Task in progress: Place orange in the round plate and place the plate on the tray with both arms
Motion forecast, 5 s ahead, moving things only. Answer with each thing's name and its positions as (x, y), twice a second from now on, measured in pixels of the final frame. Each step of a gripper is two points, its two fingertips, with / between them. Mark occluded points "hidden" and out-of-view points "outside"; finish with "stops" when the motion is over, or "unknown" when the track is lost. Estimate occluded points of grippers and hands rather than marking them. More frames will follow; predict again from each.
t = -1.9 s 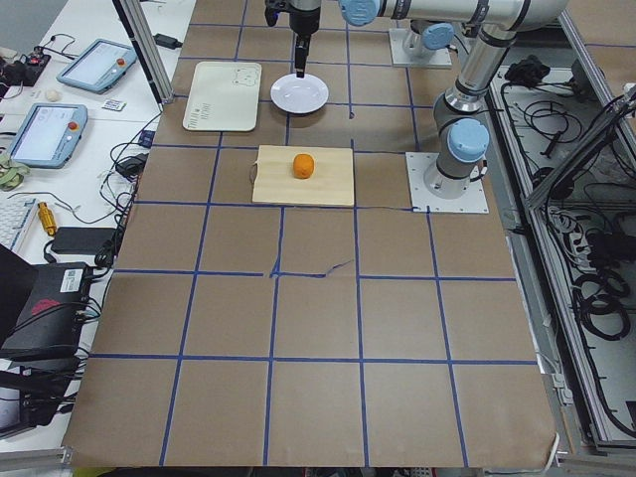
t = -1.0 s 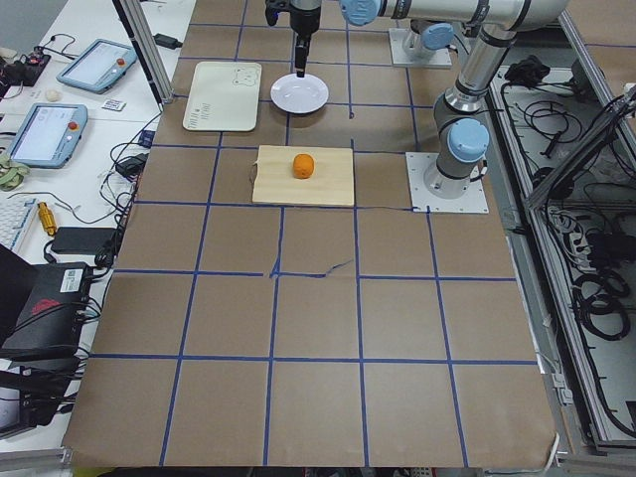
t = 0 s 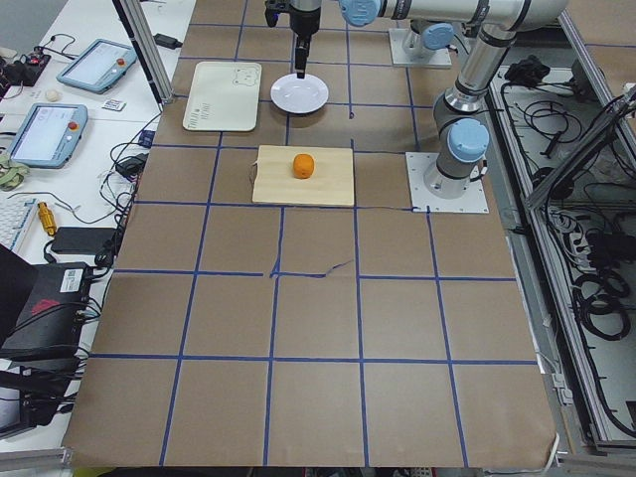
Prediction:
orange: (303, 166) (303, 166) (303, 166) (303, 166) (303, 166) (303, 166) (303, 166) (296, 158) (291, 132) (294, 95) (294, 91)
right gripper: (300, 79)/(300, 67) (303, 101)/(303, 89) (305, 124)/(305, 111) (308, 147)/(307, 133) (310, 167)/(309, 153) (308, 172)/(307, 158) (305, 178)/(305, 163) (298, 169)/(297, 154) (294, 142)/(293, 128) (295, 103)/(294, 90) (297, 97)/(296, 84)

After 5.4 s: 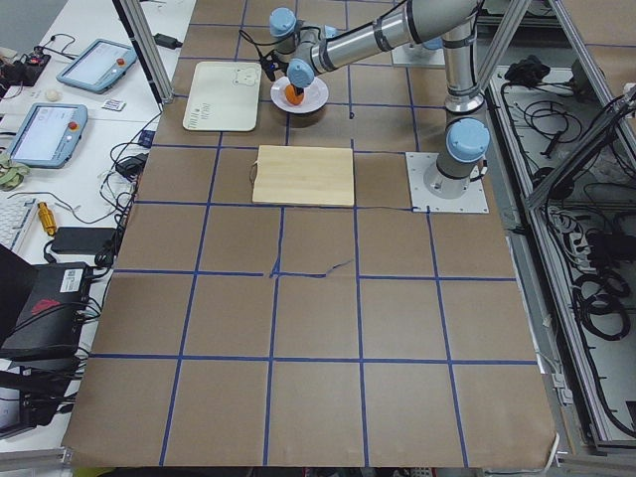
orange: (294, 93) (300, 93) (299, 93) (297, 93) (296, 93) (296, 94) (295, 94) (281, 87) (254, 72) (228, 67) (214, 76)
white round plate: (299, 93) (299, 93) (299, 93) (299, 93) (299, 93) (299, 94) (298, 95) (288, 87) (261, 72) (232, 68) (220, 77)
right gripper: (299, 96)/(297, 83) (284, 107)/(283, 94) (286, 107)/(285, 94) (290, 106)/(290, 93) (295, 104)/(295, 91) (300, 104)/(300, 91) (306, 104)/(305, 91) stops
left gripper: outside outside outside outside (298, 81)/(298, 72) (300, 82)/(300, 75) (302, 83)/(302, 78) (293, 77)/(293, 72) (268, 64)/(269, 59) (240, 61)/(241, 56) (227, 70)/(228, 65)

